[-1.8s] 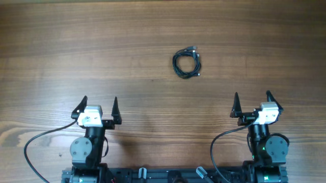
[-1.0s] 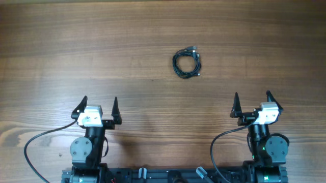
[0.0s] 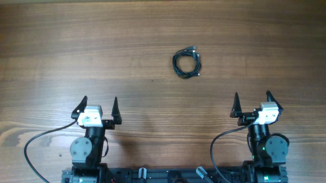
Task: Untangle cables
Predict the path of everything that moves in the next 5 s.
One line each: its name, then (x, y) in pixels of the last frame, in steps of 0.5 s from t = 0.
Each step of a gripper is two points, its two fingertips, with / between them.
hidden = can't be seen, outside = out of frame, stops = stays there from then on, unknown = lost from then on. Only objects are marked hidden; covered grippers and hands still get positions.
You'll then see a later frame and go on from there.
robot's left gripper: (87, 97)/(115, 98) (87, 97)/(115, 98) (87, 97)/(115, 98) (86, 96)/(114, 97) (67, 91)/(101, 91) (76, 59)/(108, 60) (83, 49)/(115, 54) (92, 51)/(121, 55) (127, 51)/(151, 60) (128, 39)/(153, 48) (156, 44)/(177, 52)
robot's right gripper: (237, 93)/(267, 91) (237, 93)/(267, 91) (237, 93)/(267, 91) (237, 93)/(267, 91) (237, 94)/(266, 92) (237, 94)/(266, 92) (239, 93)/(270, 90) (250, 51)/(285, 49) (230, 55)/(257, 53) (229, 50)/(257, 46) (223, 49)/(247, 42)

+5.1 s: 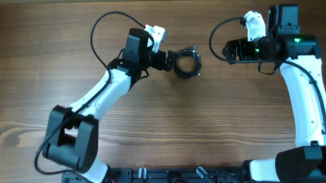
black USB cable: (186, 63) (186, 63) (186, 63) (188, 63) (190, 68) (186, 61) (178, 48) (168, 75) (166, 82) stops
black USB cable: (186, 63) (186, 63) (186, 63) (188, 63) (190, 68) (186, 61) (178, 48) (168, 75) (166, 82) stops
black USB cable: (186, 63) (186, 63) (186, 63) (188, 63) (190, 68) (186, 61) (178, 48) (168, 75) (166, 82) stops
robot's left gripper: (157, 46)/(178, 55) (171, 59)/(185, 67) (174, 64)/(183, 69) (173, 62)/(184, 67) (176, 64)/(182, 67) (181, 57)/(181, 57) (173, 38)/(174, 39) (187, 45)/(187, 45) (176, 45)/(178, 46) (152, 58)/(171, 62) (155, 68)/(168, 72)
robot's right gripper: (224, 51)/(249, 45) (239, 53)/(266, 59) (239, 58)/(266, 64) (239, 62)/(266, 67) (239, 64)/(266, 69) (237, 61)/(265, 66) (213, 58)/(232, 57) (187, 58)/(201, 57) (193, 57)/(207, 57) (203, 63)/(223, 66) (213, 64)/(234, 69)

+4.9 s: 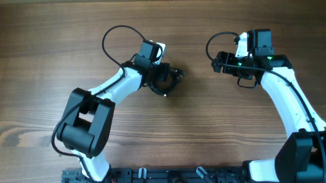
black USB cable: (166, 82) (168, 80) (169, 71) (168, 57) (168, 47) (174, 53) (175, 52) (190, 49) (234, 62) (208, 65) (199, 67)
black USB cable: (166, 82) (168, 80) (169, 71) (168, 57) (168, 47) (174, 53) (175, 52) (193, 50) (236, 64) (210, 67) (201, 68)
black USB cable: (166, 82) (168, 80) (169, 71) (168, 57) (168, 47) (174, 53) (175, 52) (194, 50) (238, 65) (211, 68) (203, 68)
robot's left gripper: (155, 67)/(169, 70) (154, 73)/(163, 75) (162, 63)/(162, 63) (156, 35)/(156, 35) (166, 35)/(166, 35) (177, 42)/(177, 43) (179, 43)/(179, 43) (163, 35)/(163, 35) (103, 24)/(103, 24) (110, 36)/(120, 32) (114, 46)/(124, 42)
robot's right gripper: (213, 64)/(234, 69) (213, 64)/(234, 69) (213, 65)/(235, 70) (195, 63)/(209, 57) (193, 60)/(200, 50) (187, 51)/(191, 45) (188, 48)/(188, 47) (222, 50)/(222, 50) (264, 65)/(264, 65) (217, 64)/(217, 65) (211, 58)/(211, 58)

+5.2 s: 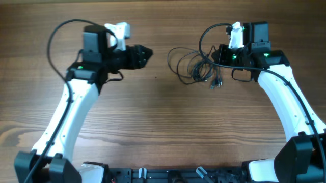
black USB cable: (196, 68) (193, 71) (190, 73) (190, 73) (185, 69) (182, 63) (190, 69) (189, 75) (188, 80) (188, 80) (189, 73)
black USB cable: (198, 69) (195, 72) (192, 75) (192, 75) (187, 71) (188, 66) (200, 72) (196, 79) (194, 83) (194, 83) (190, 78)
black USB cable: (200, 69) (197, 71) (194, 73) (194, 73) (192, 69) (202, 68) (216, 76) (204, 81) (197, 84) (197, 85) (197, 76)
robot's left gripper: (139, 52)/(153, 52) (168, 56)/(178, 58) (174, 67)/(182, 69) (174, 67)/(183, 69) (159, 62)/(159, 62) (87, 38)/(87, 38) (74, 43)/(74, 43) (132, 44)/(132, 44) (140, 48)/(140, 48) (137, 47)/(137, 47) (135, 53)/(139, 53)
robot's right gripper: (213, 55)/(213, 55) (200, 62)/(200, 62) (201, 56)/(201, 56) (200, 56)/(200, 56) (213, 60)/(213, 60) (275, 71)/(276, 71) (275, 73)/(275, 73) (214, 62)/(225, 64) (208, 53)/(225, 48) (185, 78)/(196, 74) (182, 82)/(183, 82)

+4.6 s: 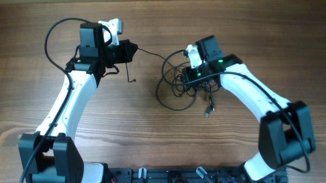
black USB cable: (188, 80) (190, 71) (191, 62) (192, 61) (192, 59) (189, 56) (190, 55) (180, 54) (172, 56) (132, 57) (109, 59)
black USB cable: (194, 83) (189, 77) (184, 70) (186, 69) (187, 67) (185, 65) (187, 65) (185, 67) (194, 74) (213, 78) (207, 83)
black USB cable: (197, 85) (197, 73) (198, 61) (199, 60) (198, 58) (193, 54) (195, 52) (192, 54) (201, 64) (228, 75) (226, 77)
robot's left gripper: (137, 47)/(137, 47) (132, 58)/(143, 56) (164, 57)/(176, 61) (168, 61)/(177, 65) (168, 63)/(177, 66) (187, 73)/(194, 79) (184, 70)/(191, 75) (190, 76)/(190, 76) (146, 39)/(146, 39) (88, 32)/(88, 32) (57, 40)/(57, 40)
robot's right gripper: (181, 80)/(190, 78) (184, 77)/(184, 77) (200, 50)/(200, 50) (195, 54)/(195, 54) (203, 48)/(203, 48) (193, 51)/(193, 51) (200, 46)/(200, 46) (200, 45)/(200, 45) (229, 76)/(229, 76) (266, 86)/(266, 86) (285, 94)/(285, 94)

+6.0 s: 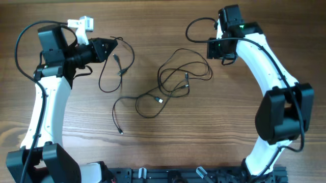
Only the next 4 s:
black USB cable: (117, 64) (119, 64) (122, 63) (123, 64) (125, 74) (132, 88) (138, 89) stops
black USB cable: (159, 96) (158, 96) (157, 96) (158, 96) (172, 91) (231, 89) (284, 103) (293, 106) (303, 116)
robot's left gripper: (117, 42)/(117, 42) (134, 46)/(134, 46) (134, 49)/(134, 49) (134, 49)/(134, 49) (141, 57)/(149, 58) (163, 62)/(180, 71) stops
robot's right gripper: (209, 53)/(220, 54) (198, 72)/(212, 79) (190, 70)/(201, 80) (195, 78)/(196, 79) (221, 45)/(221, 45) (308, 5)/(308, 5) outside outside outside

